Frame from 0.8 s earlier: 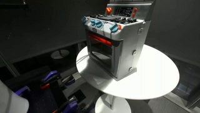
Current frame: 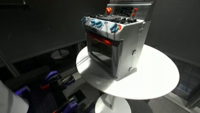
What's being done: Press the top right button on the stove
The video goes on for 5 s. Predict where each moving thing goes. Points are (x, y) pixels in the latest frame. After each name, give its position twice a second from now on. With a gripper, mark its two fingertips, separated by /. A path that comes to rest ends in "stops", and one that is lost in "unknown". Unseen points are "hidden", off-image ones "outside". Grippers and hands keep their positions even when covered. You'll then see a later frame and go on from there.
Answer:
black two-finger gripper: outside outside outside outside outside (134, 9)/(146, 7) (134, 9)/(146, 7) (134, 9)/(146, 7) (135, 7)/(147, 4) stops

